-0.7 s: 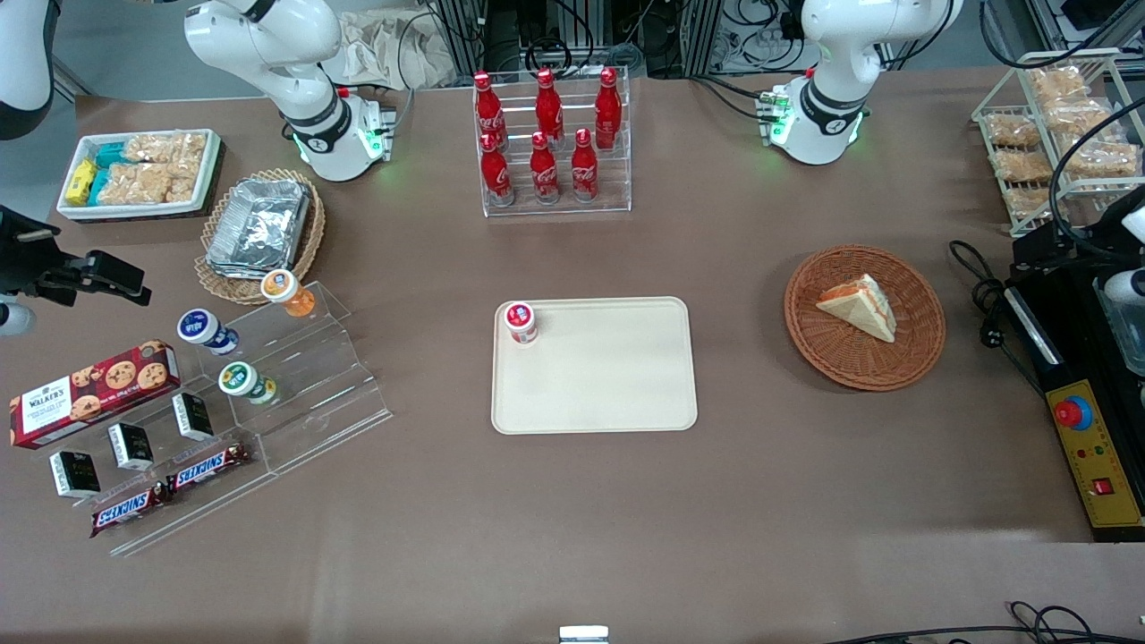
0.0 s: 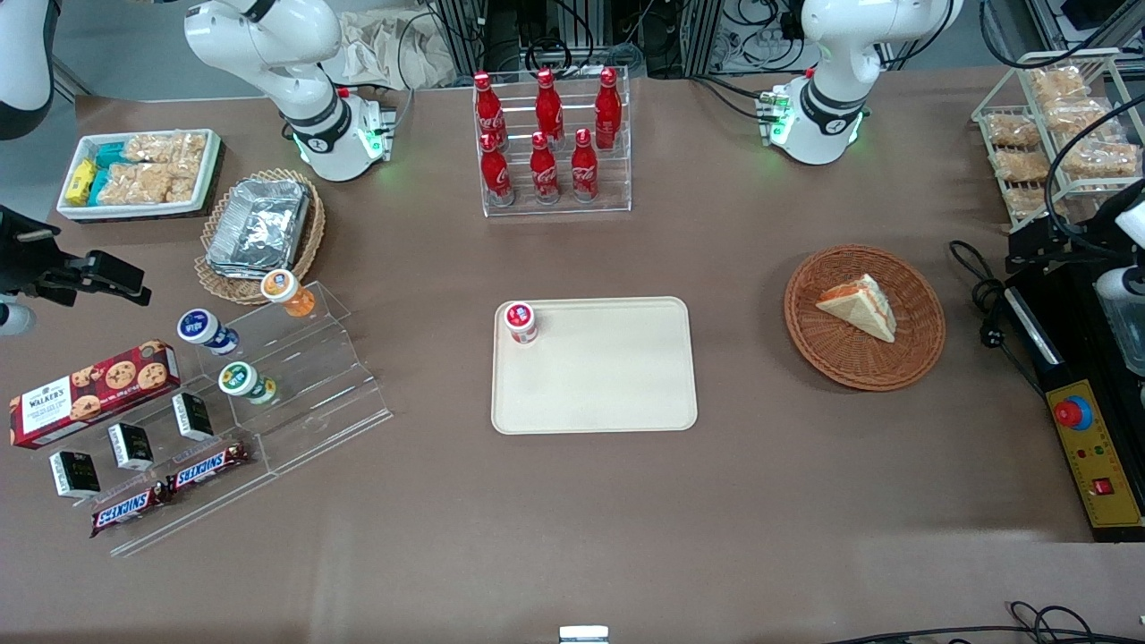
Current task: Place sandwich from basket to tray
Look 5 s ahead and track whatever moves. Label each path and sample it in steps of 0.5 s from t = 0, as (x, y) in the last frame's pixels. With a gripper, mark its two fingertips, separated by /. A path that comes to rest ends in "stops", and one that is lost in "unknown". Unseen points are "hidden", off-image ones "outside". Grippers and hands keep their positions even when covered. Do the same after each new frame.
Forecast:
triangular sandwich: (859, 306) (859, 306) (859, 306) (859, 306) (859, 306) (859, 306) (859, 306) (861, 308) (869, 313) (900, 306) (909, 306)
gripper: (1009, 267)/(1085, 275) (1003, 257)/(1077, 262) (958, 265)/(1026, 255) (895, 283)/(946, 254) (881, 302)/(915, 264) (868, 312)/(893, 272) (853, 313)/(877, 275) (841, 318)/(864, 282) (861, 315)/(870, 299) (894, 297)/(902, 287) (912, 298)/(922, 290)

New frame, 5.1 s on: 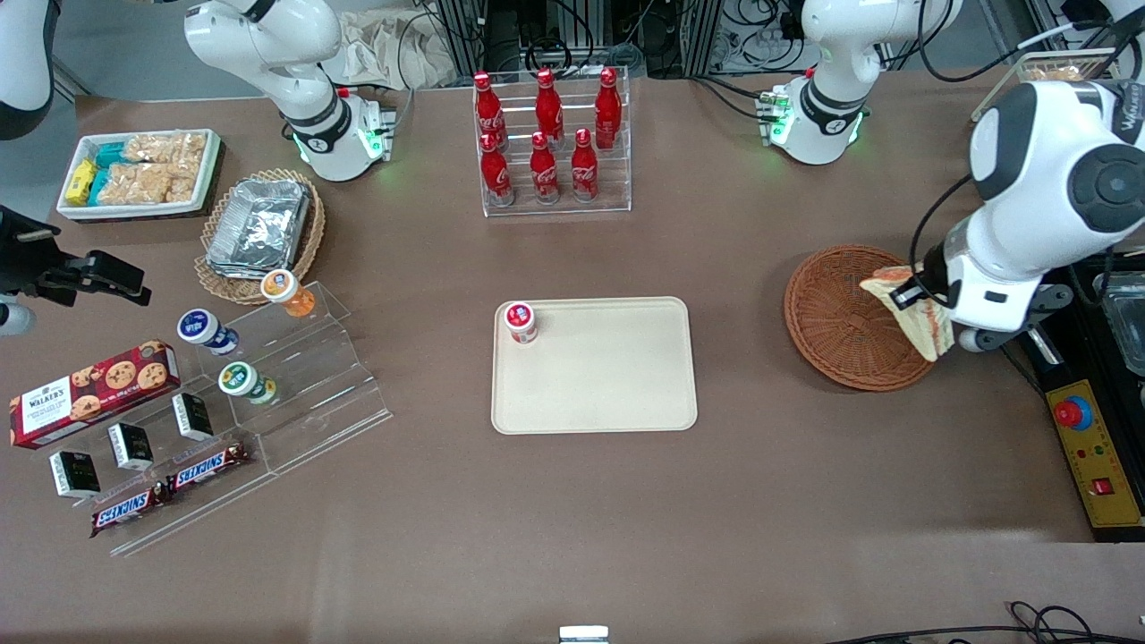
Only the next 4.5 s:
triangular sandwich: (909, 308) (804, 315) (707, 339) (675, 355) stops
gripper: (903, 298)/(914, 291) (796, 291)/(809, 287) (696, 314)/(708, 313) (675, 338)/(686, 337) (668, 345)/(680, 344) (653, 348)/(692, 345) (665, 345)/(719, 341) (756, 351)/(817, 351) (865, 345)/(932, 351) (947, 299)/(1019, 308)

